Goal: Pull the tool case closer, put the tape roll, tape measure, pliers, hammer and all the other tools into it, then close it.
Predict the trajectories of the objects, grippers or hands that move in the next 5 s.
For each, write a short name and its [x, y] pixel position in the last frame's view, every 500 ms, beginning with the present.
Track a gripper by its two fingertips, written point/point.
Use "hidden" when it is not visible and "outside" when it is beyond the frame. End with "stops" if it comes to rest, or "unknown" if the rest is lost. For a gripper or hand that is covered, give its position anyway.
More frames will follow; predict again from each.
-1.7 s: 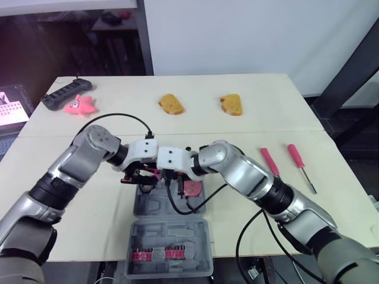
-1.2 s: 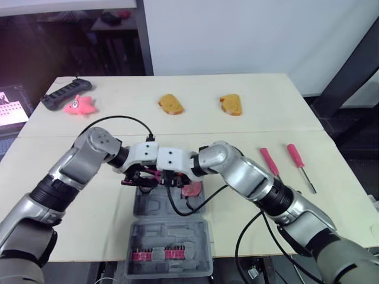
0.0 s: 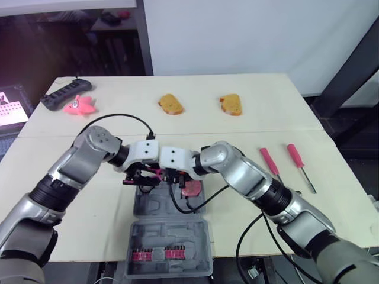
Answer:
pink and black pliers: [157, 175] [164, 183] [171, 191] [172, 195] [168, 197] [166, 199] [164, 201] [163, 202] stops
left gripper: [160, 179]/[158, 183] [138, 182]/[138, 196] [117, 185]/[118, 210] [108, 186]/[110, 215] [108, 184]/[110, 215] [109, 184]/[110, 215] [110, 184]/[112, 214] [112, 184]/[113, 214] stops
right gripper: [175, 175]/[176, 179] [181, 182]/[182, 186] [187, 189]/[188, 193] [187, 193]/[188, 197] [183, 194]/[183, 199] [180, 195]/[181, 200] [178, 197]/[179, 201] [176, 198]/[177, 203] [175, 199]/[176, 203] [172, 196]/[170, 208] [161, 196]/[161, 202]

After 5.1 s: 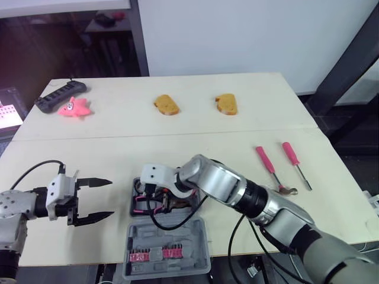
grey tool case: [169, 227] [169, 227] [169, 227] [169, 227] [169, 227] [169, 227] [169, 227] [170, 224] [172, 212] [174, 200] [175, 194]
pink and black pliers: [162, 204] [162, 204] [162, 205] [162, 205] [163, 205] [164, 205] [164, 205] [165, 203] [168, 192] [171, 182] [172, 176]
left gripper: [113, 182]/[114, 212] [113, 183]/[115, 212] [113, 183]/[115, 213] [113, 182]/[115, 211] [114, 181]/[116, 210] [114, 182]/[116, 211] [114, 191]/[116, 215] [119, 215]/[119, 222] [130, 204]/[129, 209] [141, 193]/[140, 196] [148, 186]/[146, 188]
right gripper: [159, 196]/[159, 200] [158, 199]/[158, 203] [157, 202]/[157, 205] [151, 204]/[151, 208] [147, 206]/[147, 210] [149, 206]/[149, 210] [161, 204]/[161, 207] [199, 202]/[199, 205] [200, 195]/[201, 199] [202, 189]/[202, 193] [203, 186]/[203, 190]

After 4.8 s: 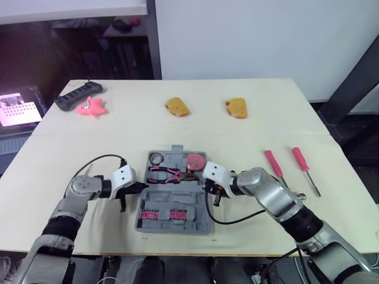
left gripper: [148, 186]/[146, 188] [149, 187]/[146, 189] [150, 189]/[147, 191] [142, 190]/[140, 193] [129, 192]/[129, 196] [116, 193]/[117, 199] [57, 197]/[68, 211] [27, 196]/[46, 209] [37, 188]/[59, 194] [76, 189]/[79, 193] [86, 185]/[89, 188]
right gripper: [203, 185]/[203, 189] [204, 187]/[204, 191] [205, 189]/[205, 193] [211, 188]/[211, 192] [222, 186]/[221, 191] [233, 183]/[232, 189] [271, 183]/[264, 200] [275, 179]/[266, 205] [244, 172]/[238, 201] [216, 170]/[213, 202] [211, 175]/[207, 207]

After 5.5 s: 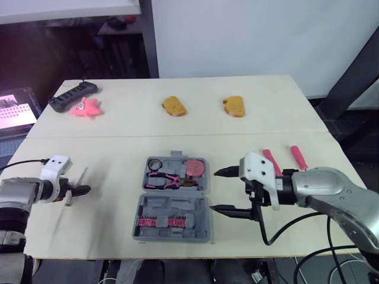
clear tester screwdriver: [73, 188] [80, 187] [99, 175] [121, 183] [141, 193] [160, 194] [164, 194] [164, 195] [163, 196] [165, 198] [169, 198]
left gripper: [88, 186]/[91, 190] [86, 185]/[83, 190] [102, 173]/[103, 176] [123, 181]/[124, 184] [142, 192]/[142, 196] [157, 193]/[156, 197] [163, 192]/[162, 197] [162, 193]/[161, 198] [160, 195]/[159, 199] [162, 195]/[161, 199] [168, 195]/[166, 200]
right gripper: [213, 174]/[209, 207] [213, 174]/[209, 208] [211, 175]/[208, 209] [208, 177]/[203, 209] [204, 177]/[197, 209] [204, 176]/[196, 207] [204, 178]/[194, 208] stops

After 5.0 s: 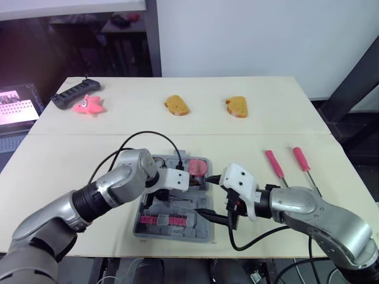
left gripper: [168, 195]/[166, 200] [166, 189]/[168, 208] [165, 185]/[165, 189] [160, 182]/[160, 186] [171, 183]/[170, 186] [169, 188]/[168, 191] [169, 189]/[169, 192] [141, 165]/[142, 168] [77, 185]/[82, 195] [30, 188]/[46, 205] [36, 185]/[51, 202]
right gripper: [204, 180]/[194, 209] [204, 180]/[194, 211] [202, 182]/[192, 212] [202, 182]/[192, 212] [203, 183]/[193, 214] [203, 185]/[193, 214] [204, 185]/[194, 214] [224, 177]/[213, 203] [276, 182]/[262, 203] [315, 189]/[298, 208] [315, 190]/[298, 208]

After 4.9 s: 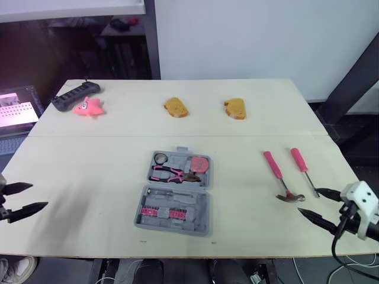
pink-handled hammer: [278, 176] [278, 176] [278, 176] [278, 176] [277, 178] [275, 181] [254, 186] [220, 194] [186, 201] [175, 204] [171, 206]
left gripper: [34, 185]/[49, 202] [46, 182]/[60, 198] [111, 180]/[120, 202] [133, 180]/[138, 208] [136, 176]/[141, 206] [137, 173]/[142, 202] [134, 174]/[138, 202] [126, 175]/[131, 203] [119, 177]/[123, 203] [114, 184]/[116, 213] [110, 192]/[109, 224]
right gripper: [314, 189]/[297, 208] [318, 193]/[299, 208] [288, 180]/[274, 182] [279, 178]/[266, 177] [279, 181]/[267, 182] [278, 184]/[269, 186] [259, 188]/[252, 191] [228, 194]/[224, 197] [197, 199]/[196, 203] [187, 201]/[185, 206] [181, 203]/[179, 207]

